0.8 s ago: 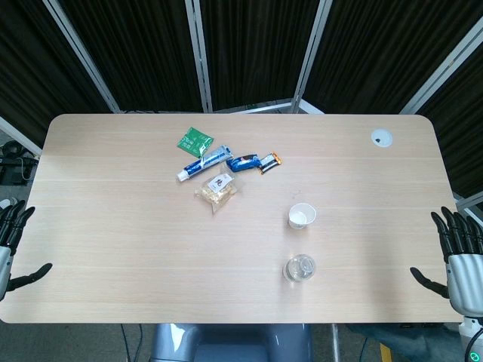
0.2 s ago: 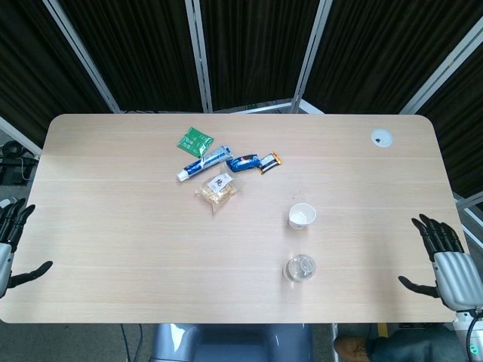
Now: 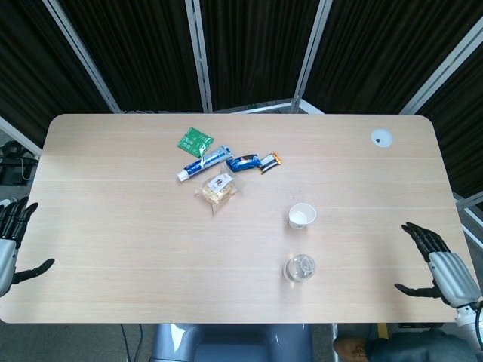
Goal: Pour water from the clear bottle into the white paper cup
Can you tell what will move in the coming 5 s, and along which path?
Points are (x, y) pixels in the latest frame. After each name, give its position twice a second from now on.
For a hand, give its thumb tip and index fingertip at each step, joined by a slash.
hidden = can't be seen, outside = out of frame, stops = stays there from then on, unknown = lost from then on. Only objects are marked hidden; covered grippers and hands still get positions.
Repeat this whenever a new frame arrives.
clear plastic bottle: (299, 268) (299, 268) (299, 268) (299, 268) (295, 268) (293, 266) (302, 259) (327, 242) (358, 215) (362, 205) (363, 202)
left robot hand: (54, 259)/(38, 203) (60, 256)/(48, 201) (60, 254)/(46, 199) (61, 254)/(48, 199) (60, 253)/(48, 198) (59, 252)/(46, 197) stops
right robot hand: (395, 284)/(402, 225) (362, 302)/(349, 253) (332, 291)/(318, 244) (312, 292)/(296, 248) (295, 290)/(280, 248) (285, 284)/(278, 254) (290, 274)/(287, 254) (315, 255)/(313, 234) (353, 229)/(350, 202) (358, 219)/(354, 191) (358, 216)/(353, 186)

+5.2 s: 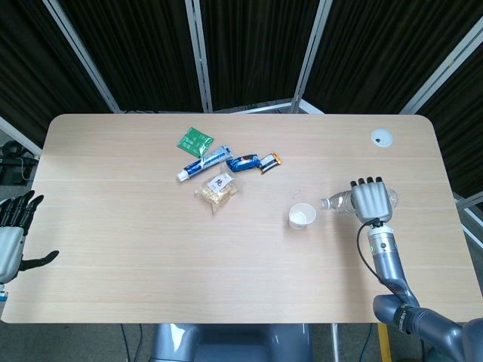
clear plastic bottle: (362, 201) (360, 198) (359, 197) (359, 197) (360, 198) (355, 208) (338, 230) (304, 261) (285, 265) (286, 260) (291, 259)
right robot hand: (357, 215)/(352, 184) (356, 212)/(351, 181) (355, 211)/(350, 179) (355, 211)/(350, 179) (355, 212)/(350, 179) (348, 221)/(346, 192) (328, 243)/(329, 219) (294, 276)/(291, 256) (275, 280)/(272, 260) (275, 274)/(273, 252) (287, 275)/(280, 240)

